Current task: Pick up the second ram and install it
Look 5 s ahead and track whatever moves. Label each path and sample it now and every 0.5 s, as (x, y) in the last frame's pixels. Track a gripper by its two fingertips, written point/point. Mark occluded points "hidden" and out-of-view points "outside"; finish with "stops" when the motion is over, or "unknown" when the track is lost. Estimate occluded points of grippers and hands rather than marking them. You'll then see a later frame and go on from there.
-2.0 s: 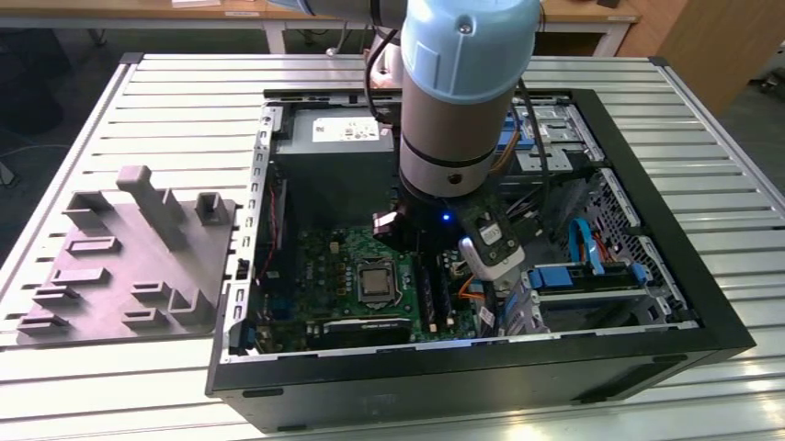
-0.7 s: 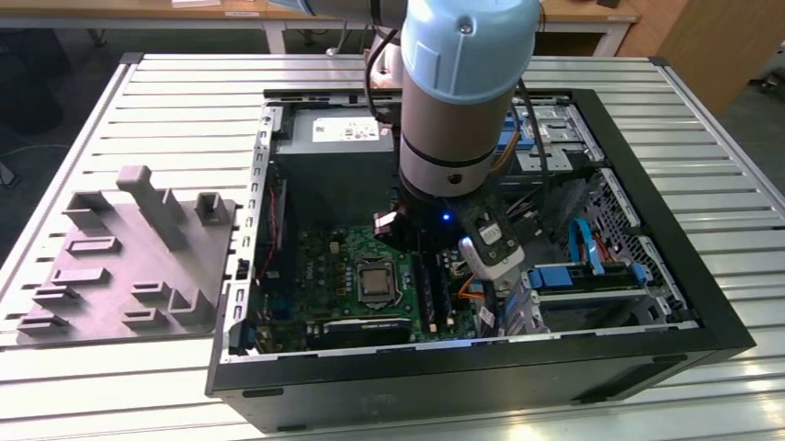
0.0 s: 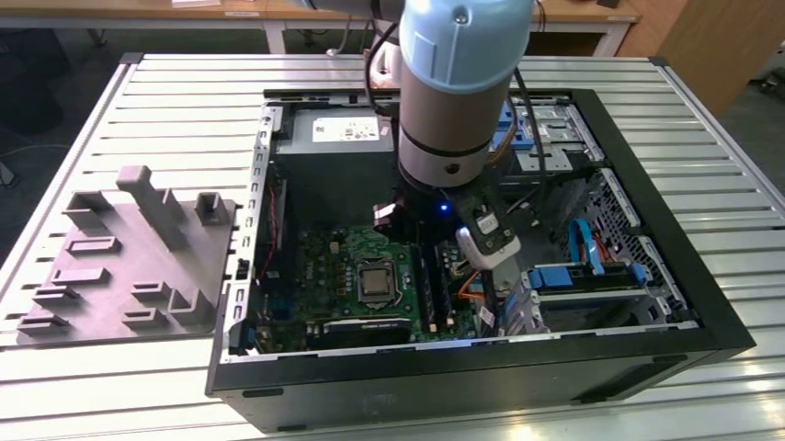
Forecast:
gripper: (430, 258)/(429, 259) (428, 253)/(428, 253) (427, 248)/(427, 248) (427, 246)/(427, 246) (426, 242)/(426, 242) stops

